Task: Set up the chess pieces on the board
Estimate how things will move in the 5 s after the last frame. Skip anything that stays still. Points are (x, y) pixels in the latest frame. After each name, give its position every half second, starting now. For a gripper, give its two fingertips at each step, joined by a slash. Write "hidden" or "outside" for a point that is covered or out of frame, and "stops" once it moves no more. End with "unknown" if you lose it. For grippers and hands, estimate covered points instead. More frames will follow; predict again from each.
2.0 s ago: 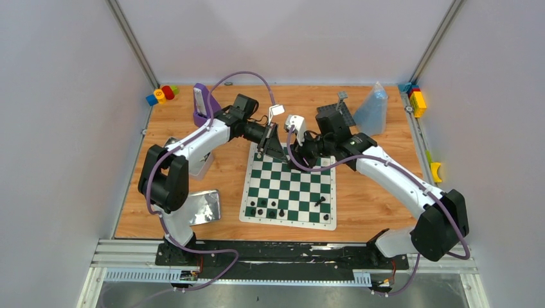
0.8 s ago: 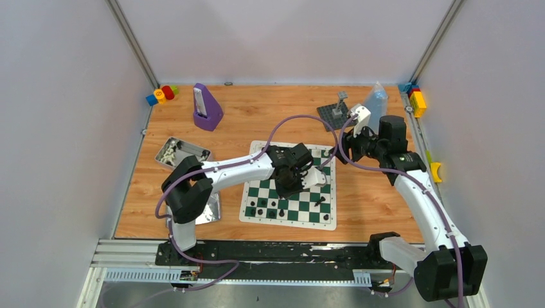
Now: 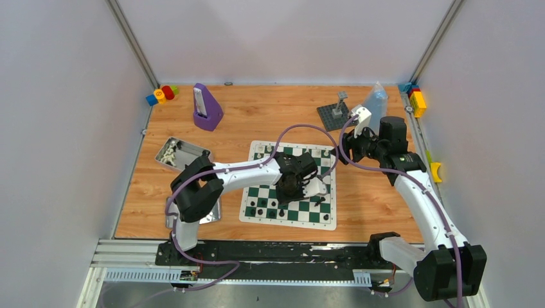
tall black chess piece: (320, 201) (320, 201) (320, 201) (320, 201) (320, 201) hidden hidden (307, 178) (304, 167) (300, 156) (299, 152)
robot's left gripper: (285, 204)/(285, 204) (284, 204)/(284, 206) (284, 191)/(286, 205) (271, 154)/(278, 175) (254, 142)/(265, 160) (253, 142)/(264, 161) (252, 143)/(263, 162) (254, 145)/(265, 163) (274, 153)/(284, 165) (287, 148)/(295, 154) (294, 148)/(299, 150)
robot's right gripper: (331, 151)/(340, 144) (331, 151)/(340, 144) (334, 156)/(344, 149) (329, 184)/(336, 174) (322, 203)/(325, 191) (323, 203)/(324, 196) (322, 200)/(322, 198) (317, 190)/(318, 189) (309, 169)/(310, 168) (304, 157)/(305, 156) (302, 155)/(303, 154)

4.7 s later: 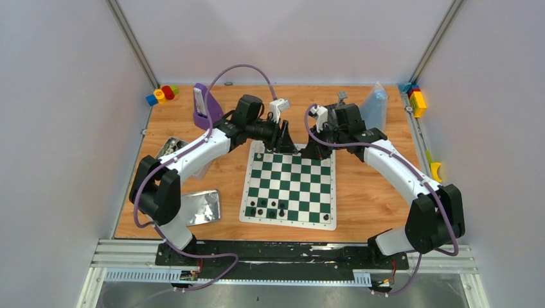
tall black chess piece: (299, 152) (299, 152) (298, 151) (298, 151) (298, 151) (297, 151) hidden hidden (294, 213) stops
robot's left gripper: (291, 147)/(298, 151) (295, 147)/(299, 150) (295, 147)/(298, 149) (295, 148)/(298, 149) (296, 148)/(297, 149) (290, 152)/(291, 153) (299, 188)/(300, 190) (295, 208)/(295, 210) (294, 213)/(294, 215) stops
robot's right gripper: (302, 155)/(303, 154) (302, 154)/(303, 153) (302, 154)/(303, 153) (302, 154)/(303, 153) (302, 154)/(303, 153) (311, 150)/(321, 143) (338, 146)/(349, 142) stops

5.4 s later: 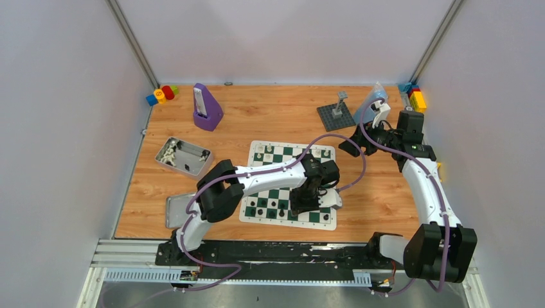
metal tin of chess pieces: (185, 157) (185, 157) (185, 157) (185, 157) (185, 158) (185, 159) (194, 165) (212, 170) (217, 171) stops
robot's left gripper: (294, 214)/(294, 216) (294, 212)/(295, 217) (296, 197)/(296, 211) (251, 157)/(258, 172) (192, 149)/(207, 156) (205, 162)/(212, 165) (219, 176)/(220, 177) (228, 190)/(229, 191) (222, 177)/(226, 189) (214, 169)/(220, 176) (212, 173)/(218, 178)

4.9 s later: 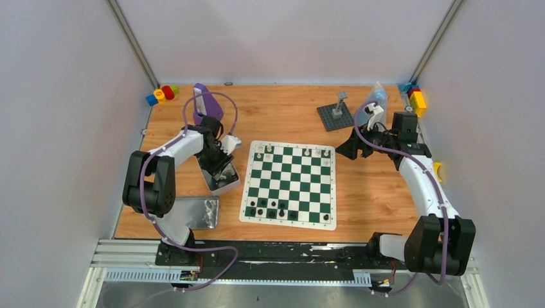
robot's left gripper: (212, 173)/(218, 178) (214, 173)/(215, 174) (234, 162)/(234, 162) (286, 186)/(286, 187) (293, 200)/(293, 201) (296, 205)/(296, 206) (295, 206)/(295, 209) (294, 202)/(294, 209) (280, 179)/(282, 192) (210, 154)/(219, 162) (200, 160)/(208, 167)

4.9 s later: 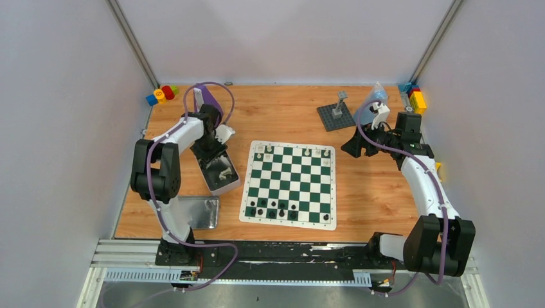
small black chess piece: (204, 165) (203, 166) (207, 164) (229, 153) (266, 132) (280, 130) (286, 128) (287, 129) (287, 129) hidden hidden
robot's left gripper: (200, 159)/(208, 167) (201, 163)/(206, 169) (206, 163)/(209, 165) (229, 150)/(231, 152) (266, 127)/(268, 126) (280, 127)/(281, 125) (287, 127)/(287, 125) (288, 129)/(289, 126) (288, 129)/(289, 126) (283, 135)/(288, 127) (238, 123)/(253, 119)
robot's right gripper: (342, 147)/(354, 143) (342, 147)/(353, 143) (342, 147)/(353, 143) (340, 148)/(351, 143) (302, 153)/(309, 143) (282, 139)/(289, 129) (283, 135)/(287, 130) (285, 133)/(288, 130) (288, 131)/(289, 130) (292, 139)/(293, 138) (309, 191)/(309, 190)

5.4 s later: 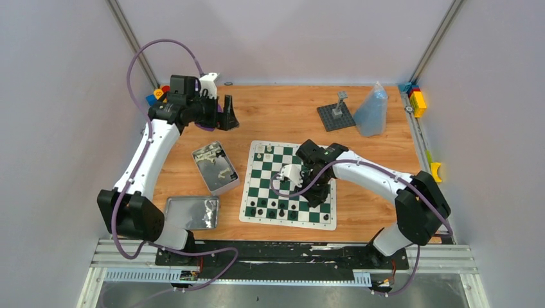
robot's left gripper: (219, 120)/(239, 124) (210, 120)/(231, 127) (209, 121)/(230, 128) (209, 121)/(230, 128) (209, 121)/(230, 128) (209, 121)/(230, 128) (207, 122)/(229, 129) (208, 144)/(224, 157) (215, 151)/(220, 164) (216, 150)/(219, 159) (215, 152)/(216, 156)
robot's right gripper: (314, 205)/(314, 204) (318, 215)/(318, 213) (318, 217)/(319, 216) (319, 217)/(319, 216) (319, 218)/(319, 215) (318, 220)/(318, 213) (314, 218)/(314, 212) (309, 189)/(310, 184) (311, 193)/(313, 188) stops

